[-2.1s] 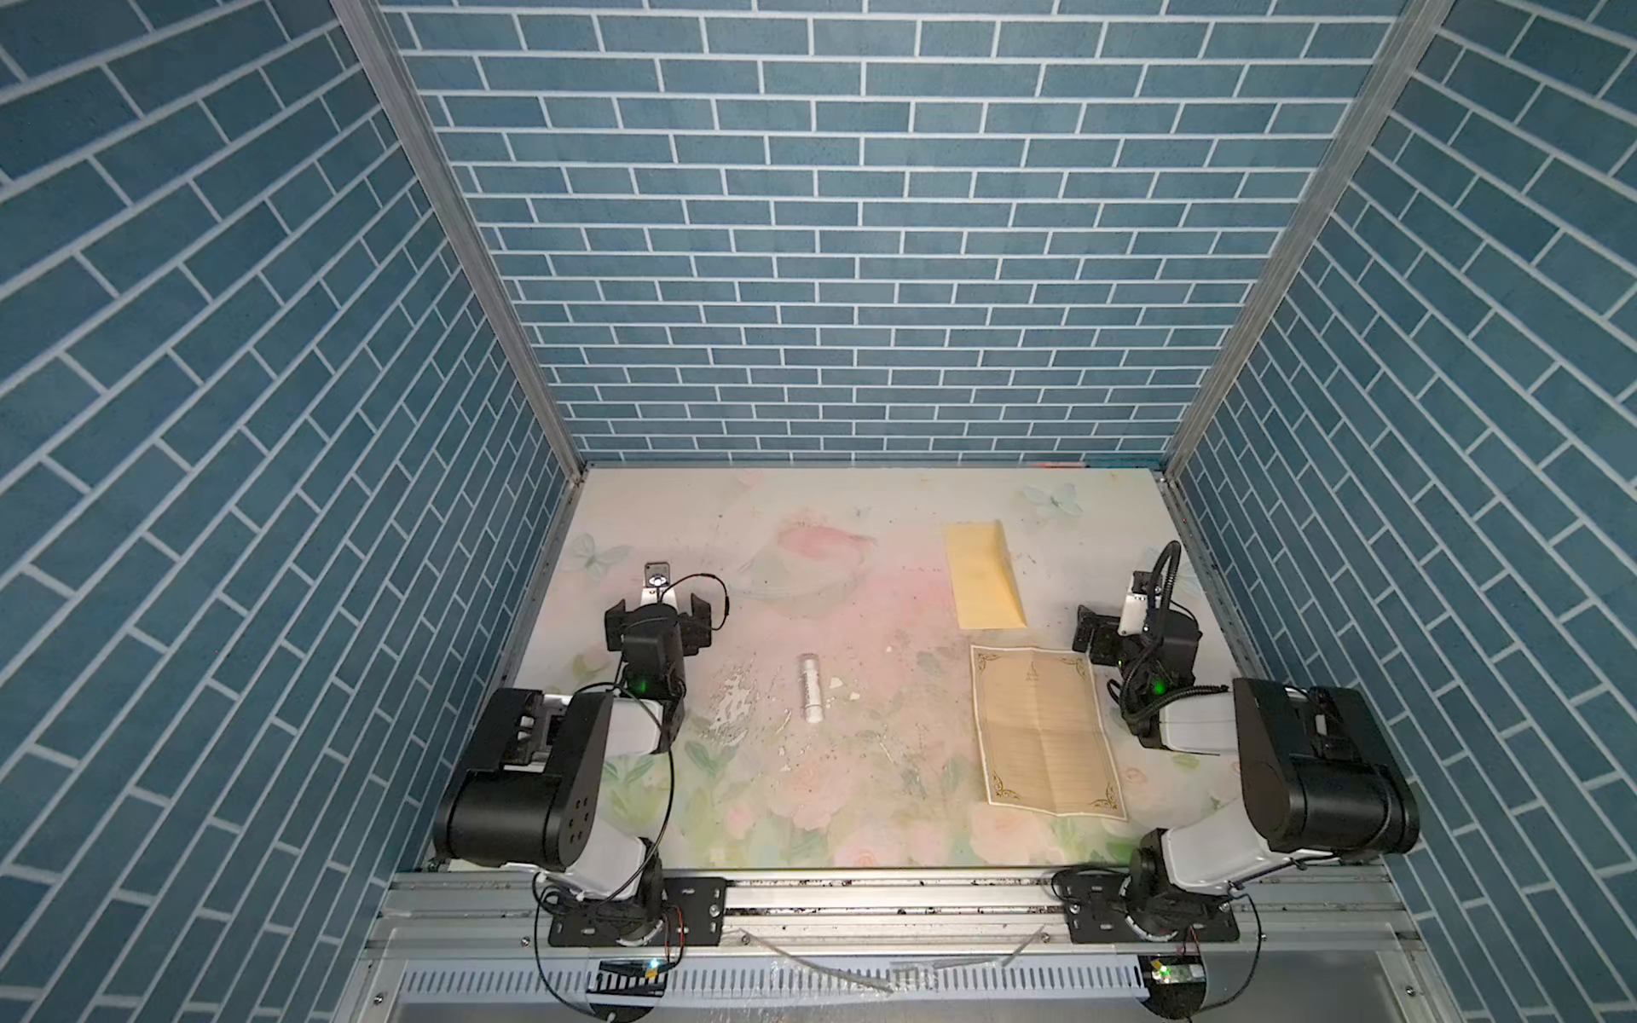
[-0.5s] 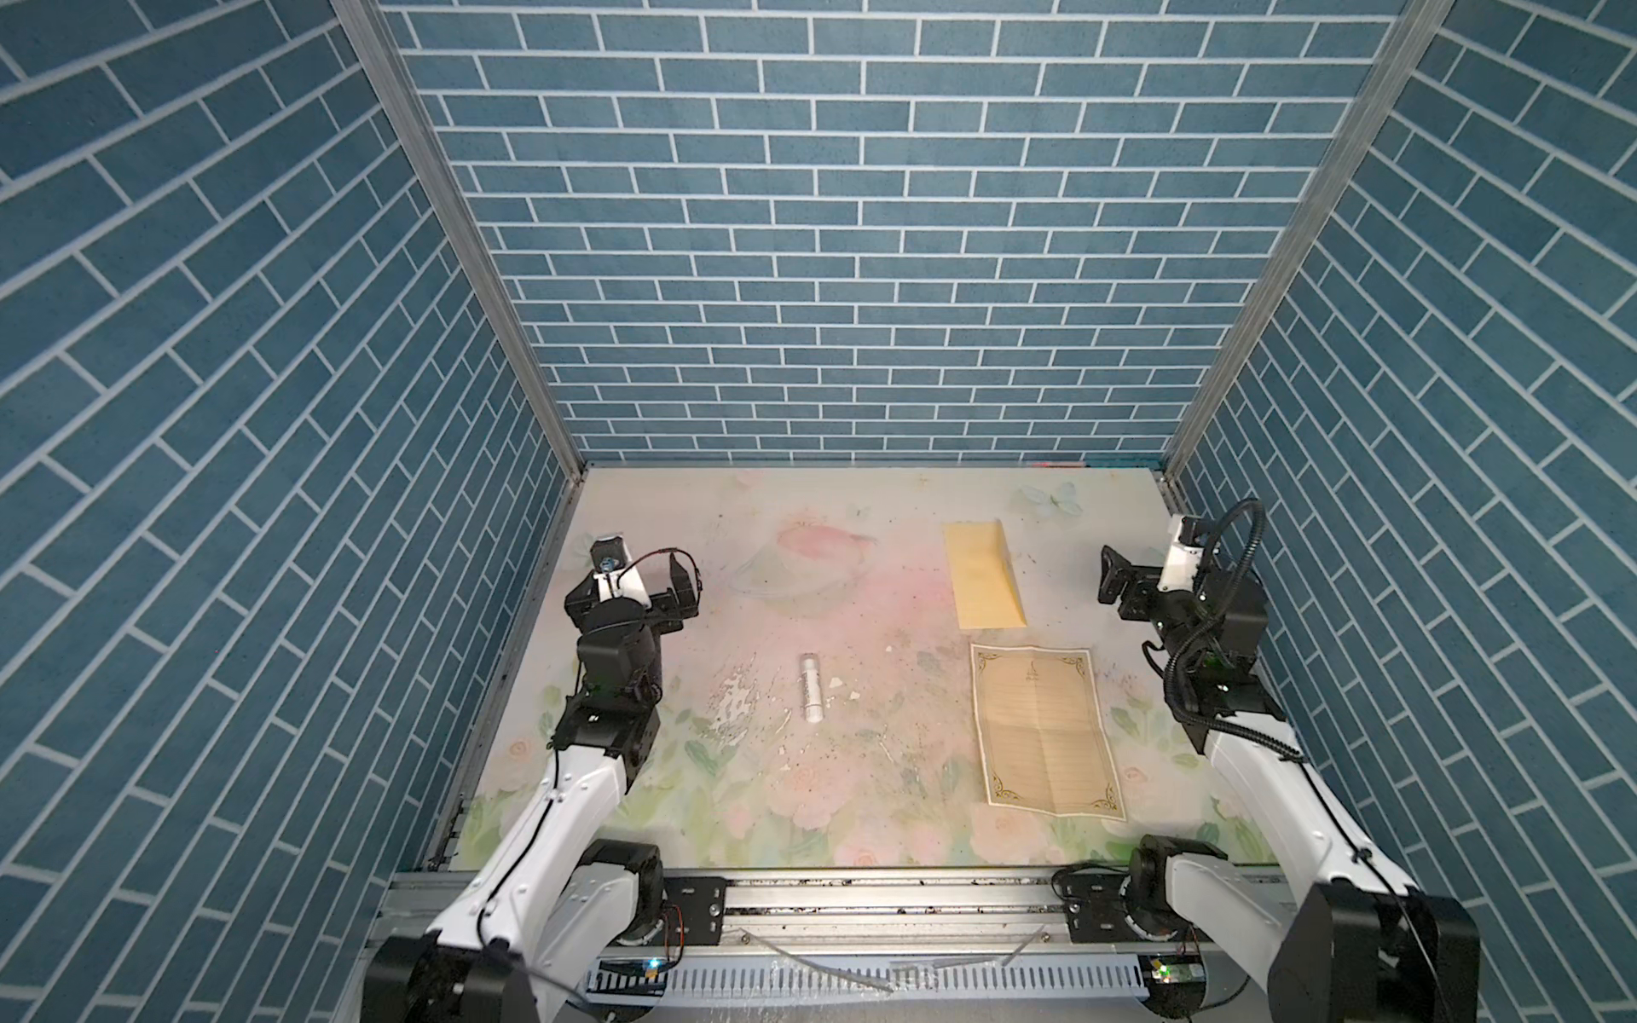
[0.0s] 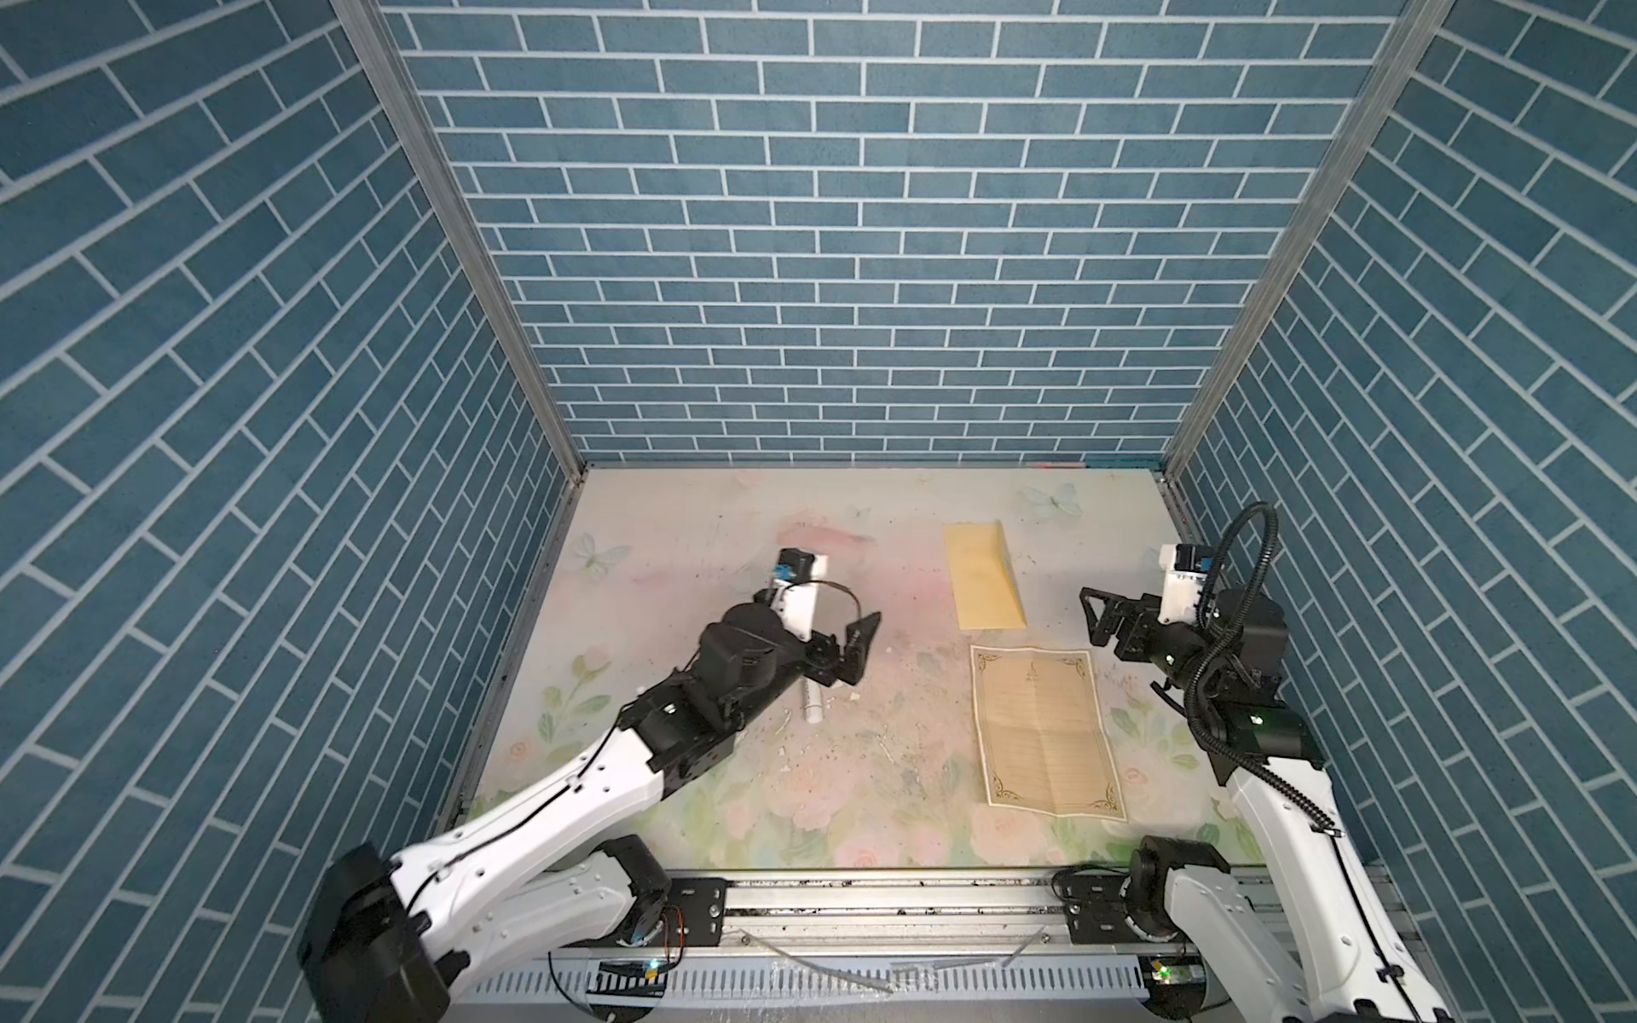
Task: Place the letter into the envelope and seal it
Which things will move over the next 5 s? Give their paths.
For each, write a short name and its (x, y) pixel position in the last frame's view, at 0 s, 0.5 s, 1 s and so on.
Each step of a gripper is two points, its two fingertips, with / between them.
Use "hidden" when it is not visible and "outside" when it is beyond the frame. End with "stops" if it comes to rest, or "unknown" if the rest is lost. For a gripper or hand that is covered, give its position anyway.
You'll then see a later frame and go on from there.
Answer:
robot's left gripper: (814, 590)/(877, 616) (925, 656)/(980, 692) (962, 687)/(1011, 716) (1004, 705)/(1026, 720) (988, 725)/(1004, 736) (977, 729)/(990, 740) (978, 728)/(989, 738) (978, 726)/(988, 735) (979, 724)/(989, 733) (977, 721)/(987, 730) (959, 707)/(971, 717)
robot's right gripper: (1084, 591)/(1140, 598) (1086, 619)/(1142, 633) (1080, 638)/(1135, 657) (1083, 649)/(1141, 670) (1083, 660)/(1140, 686) (1080, 669)/(1134, 703) (1082, 685)/(1133, 720) (1072, 682)/(1115, 717) (1067, 681)/(1097, 708) (1074, 689)/(1083, 698) (1075, 692)/(1075, 693)

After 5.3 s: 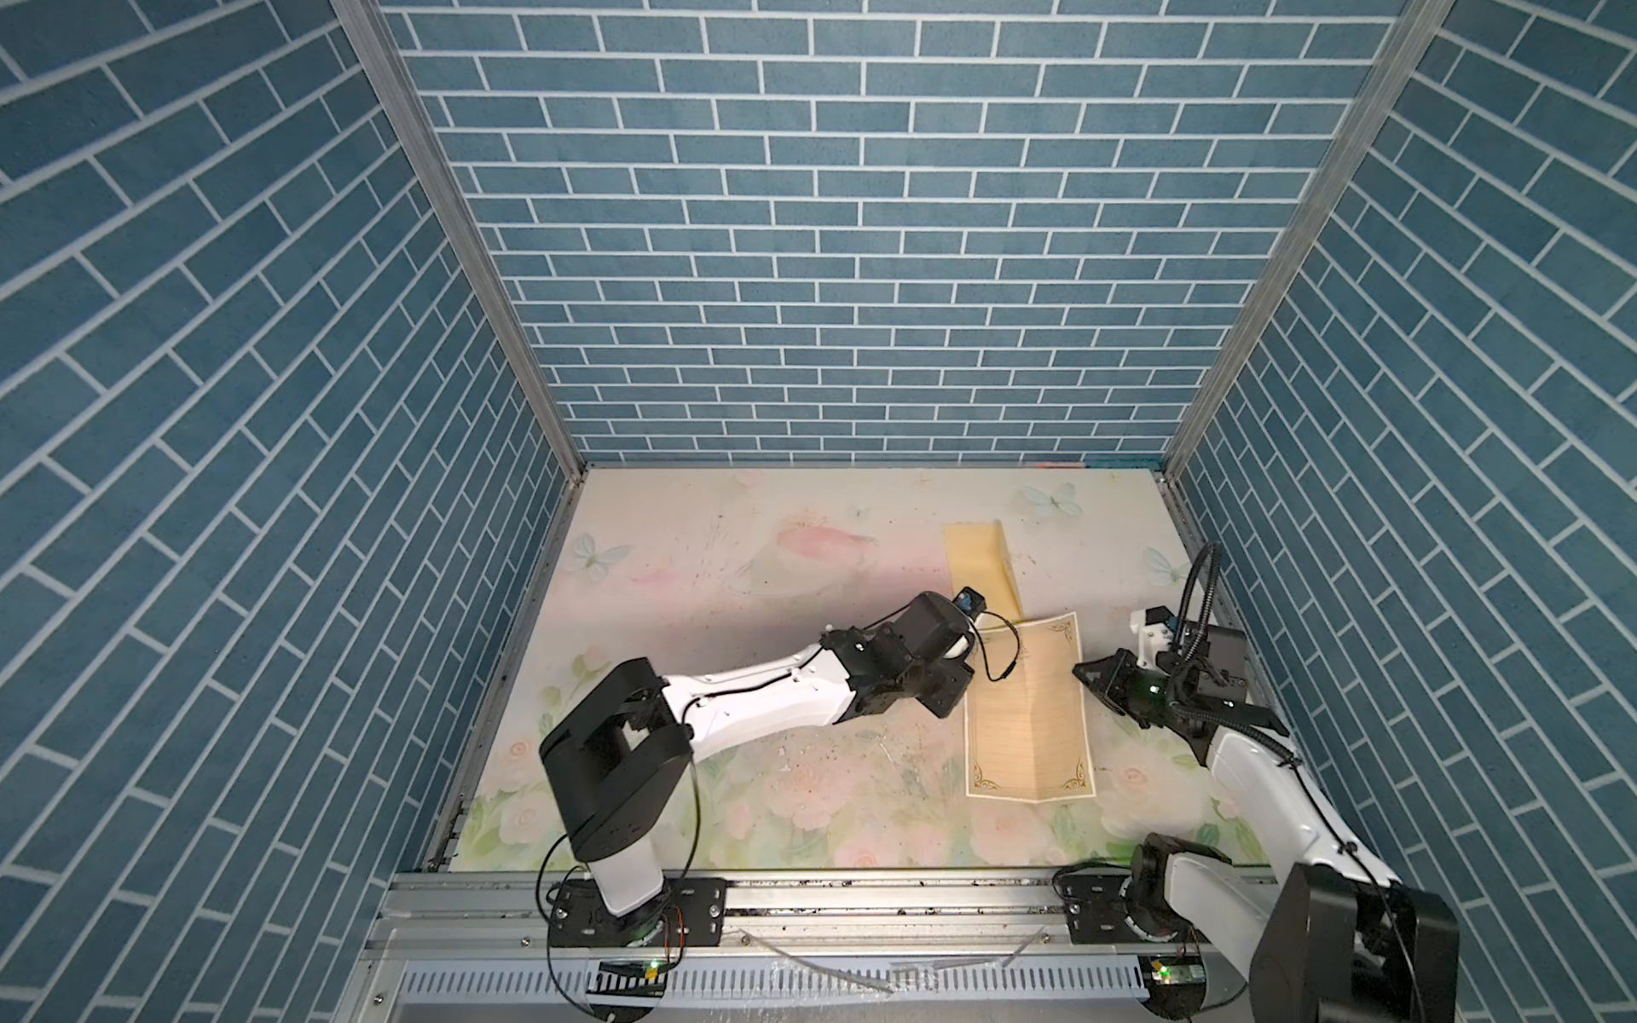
cream letter paper: (1028, 708) (1024, 657) (969, 627) (948, 650) (944, 661) (943, 666) (941, 670) (944, 670) (931, 632) (936, 627) (931, 604)
robot's left gripper: (945, 660)/(968, 679) (900, 619)/(938, 653) (858, 565)/(910, 623) (853, 553)/(896, 618) (863, 556)/(897, 623) (874, 566)/(897, 636) (885, 573)/(899, 634) (892, 609)/(893, 612) (887, 597)/(888, 598) (885, 597)/(886, 599) (872, 583)/(885, 618)
robot's right gripper: (1075, 670)/(1076, 670) (1068, 630)/(1069, 630) (993, 583)/(994, 582) (959, 612)/(960, 611) (951, 622)/(951, 621) (947, 629)/(947, 628) (943, 632)/(943, 630) (946, 629)/(946, 627) (962, 628)/(979, 596) (973, 610)/(974, 609) (976, 591)/(977, 590)

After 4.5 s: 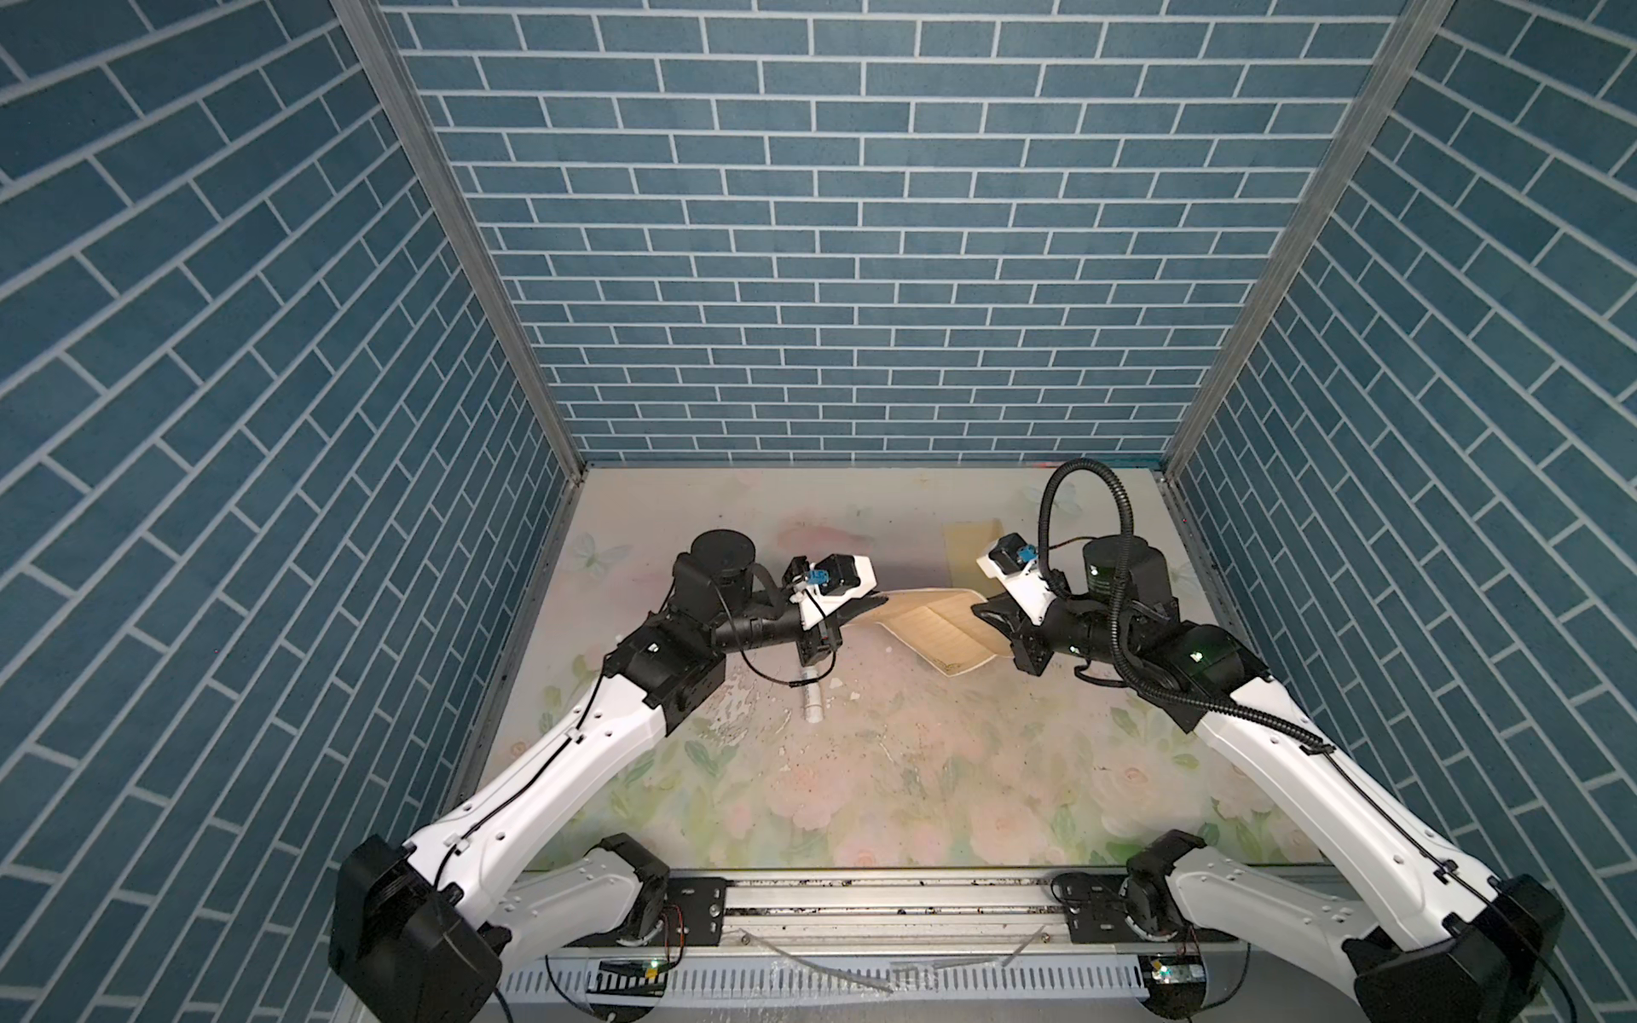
cream letter paper: (936, 627) (931, 604) (954, 616) (938, 634) (923, 652) (903, 665) (897, 650) (892, 640) (890, 637) (891, 645) (894, 652)
robot's left gripper: (885, 597)/(886, 599) (872, 583)/(885, 618) (830, 540)/(868, 604) (866, 549)/(895, 609) (896, 594)/(905, 628) (905, 616)/(906, 617) (900, 612)/(900, 614) (891, 599)/(892, 600) (891, 599)/(891, 601) (897, 609)/(898, 610) (901, 618)/(901, 619)
robot's right gripper: (973, 610)/(974, 609) (976, 591)/(977, 590) (977, 586)/(977, 585) (948, 605)/(949, 603) (924, 630)/(924, 629) (923, 630)/(924, 629) (958, 612)/(972, 584) (969, 624)/(996, 574) (943, 632)/(964, 575) (924, 628)/(938, 583) (919, 616)/(920, 608)

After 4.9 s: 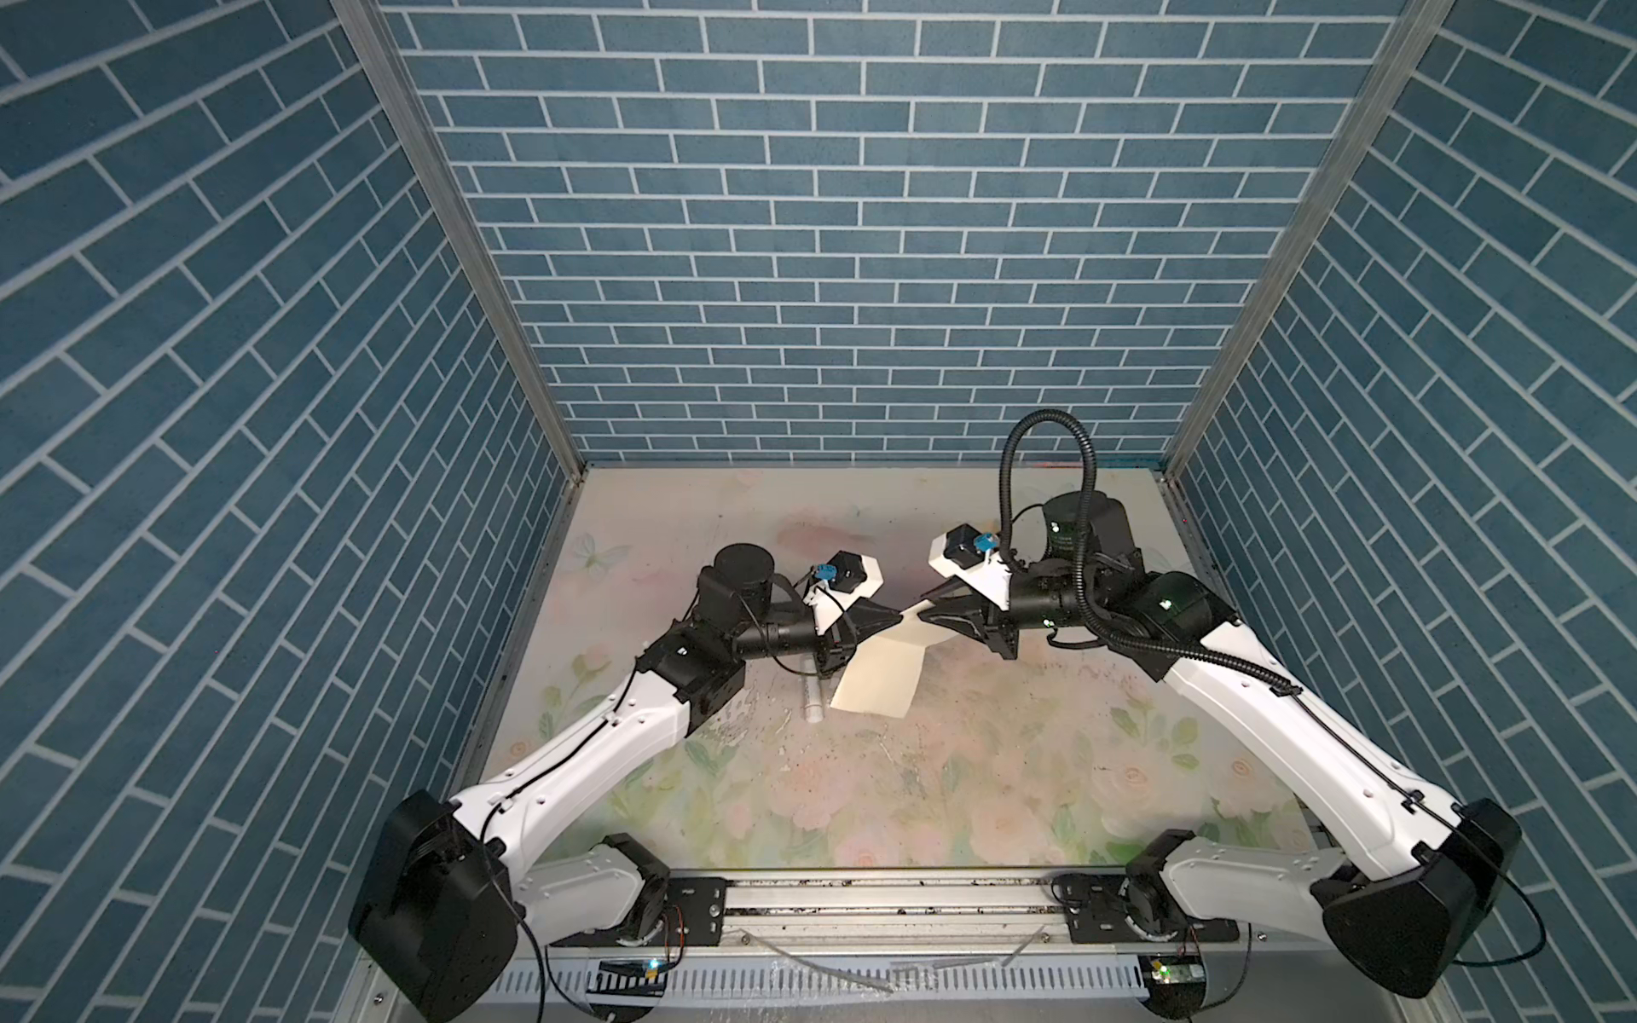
cream letter paper: (893, 652) (899, 651) (906, 644) (915, 630) (918, 628) (918, 625) (924, 637) (931, 652) (925, 656) (915, 655) (911, 651)
robot's right gripper: (919, 617)/(922, 602) (919, 614)/(919, 613) (935, 602)/(935, 601) (947, 596)/(947, 595) (949, 596)/(950, 595) (952, 596)/(953, 595) (962, 627)/(976, 575) (924, 635)/(931, 594) (908, 632)/(910, 607) (906, 628)/(907, 618) (906, 624)/(906, 623)

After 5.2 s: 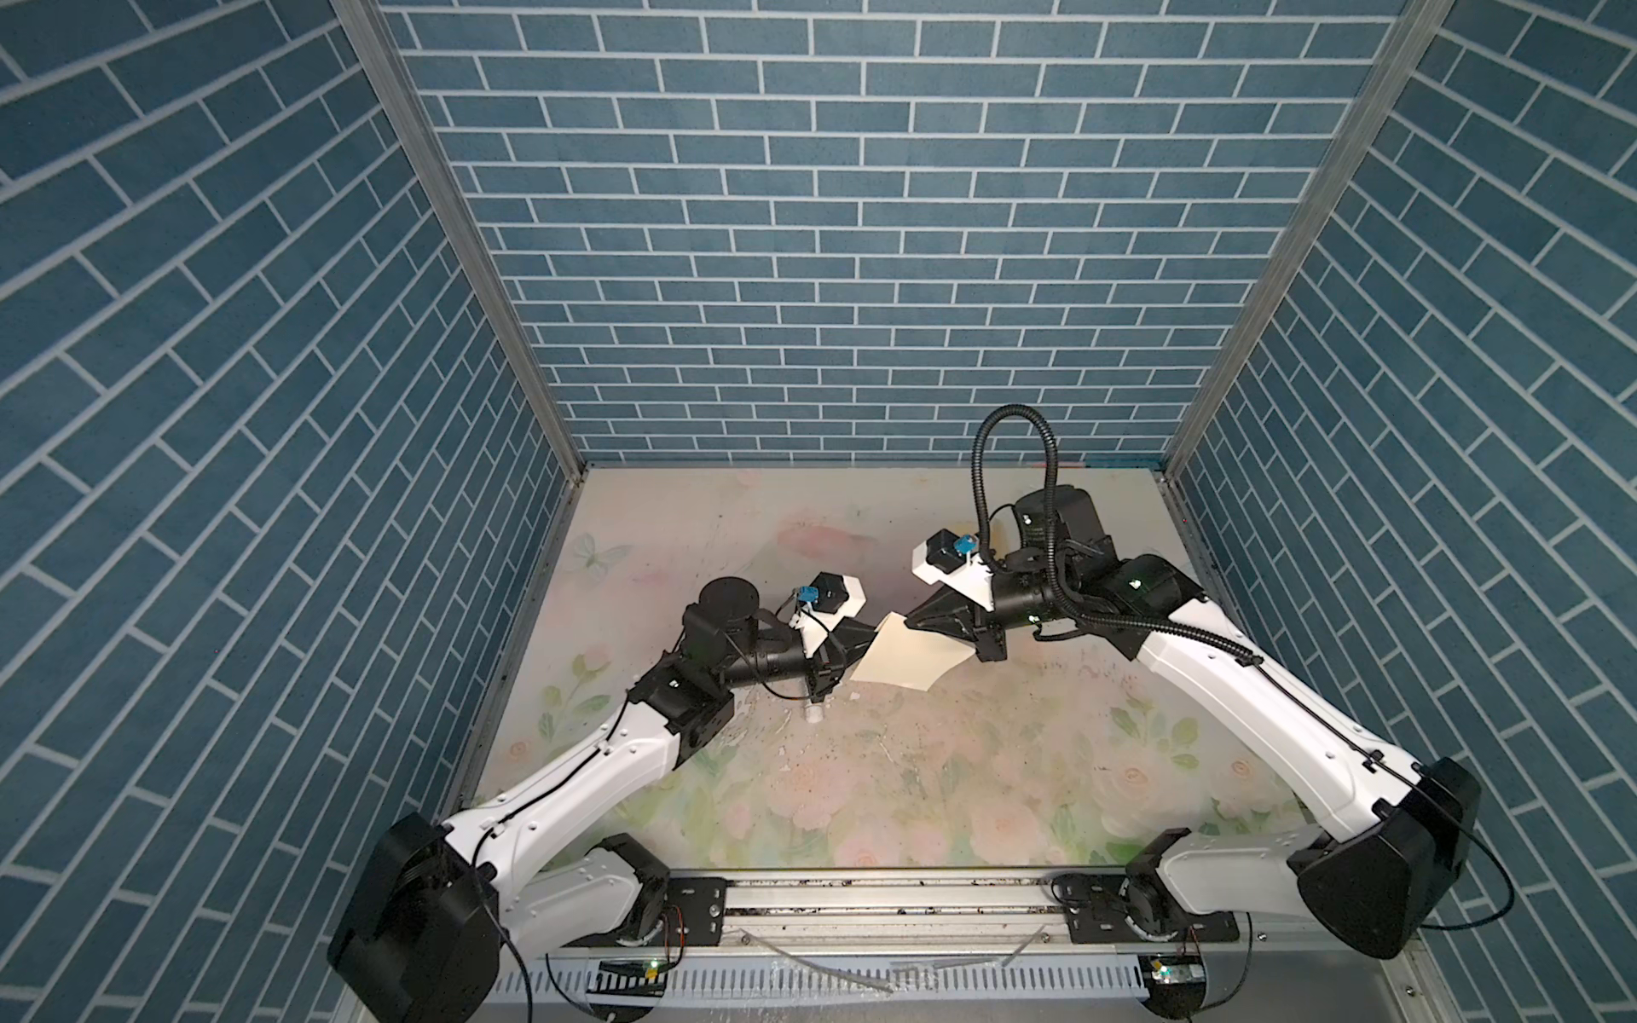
robot's left gripper: (891, 637)/(891, 638) (882, 624)/(891, 648) (844, 592)/(875, 670) (879, 614)/(892, 655) (888, 637)/(892, 654) (891, 646)/(891, 647) (889, 642)/(889, 643) (886, 639)/(886, 640) (883, 638)/(883, 640) stops
robot's right gripper: (906, 624)/(906, 623) (909, 620)/(909, 619) (924, 617)/(925, 616) (897, 651)/(897, 650) (896, 652)/(896, 650) (896, 651)/(896, 650) (896, 644)/(896, 642) (896, 641)/(896, 639) (908, 639)/(909, 637) (921, 641)/(921, 638) (932, 645)/(933, 642)

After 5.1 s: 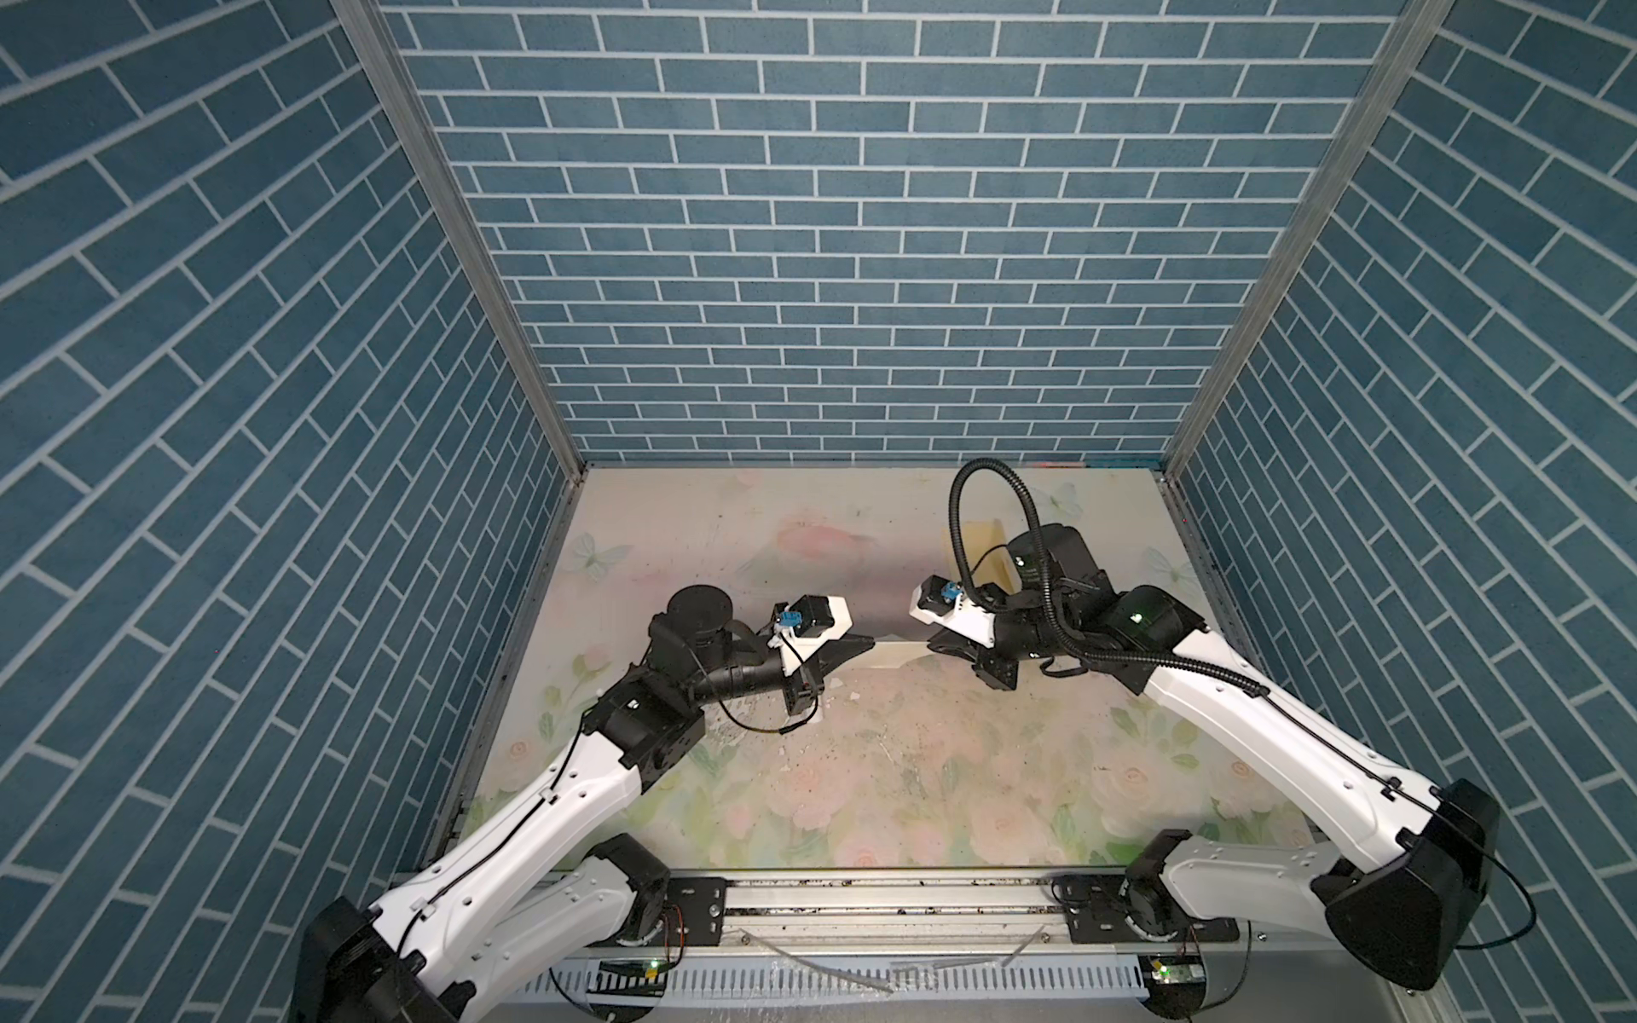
cream letter paper: (888, 652) (880, 652) (858, 622) (847, 606) (850, 606) (855, 606) (856, 608) (860, 607) (864, 604) (864, 585) (863, 561)
yellow envelope: (985, 575) (985, 575) (985, 575) (985, 575) (985, 575) (982, 576) (969, 578) (950, 600) (930, 626) stops
robot's left gripper: (872, 642)/(873, 643) (867, 633)/(868, 635) (834, 592)/(835, 593) (829, 588)/(830, 589) (834, 588)/(835, 589) (837, 587)/(839, 588) (838, 588)/(839, 588) (837, 587)/(839, 588) (839, 580)/(840, 581) (834, 574)/(835, 574) (815, 553)/(815, 552)
robot's right gripper: (933, 646)/(934, 644) (967, 649)/(969, 643) (986, 591)/(1032, 565) (993, 558)/(1039, 545) (995, 563)/(1021, 556) (1003, 573)/(1014, 570) (1003, 571)/(1004, 571) (968, 555)/(969, 555) (956, 614)/(957, 614) (939, 618)/(960, 624) (947, 559)/(976, 572)

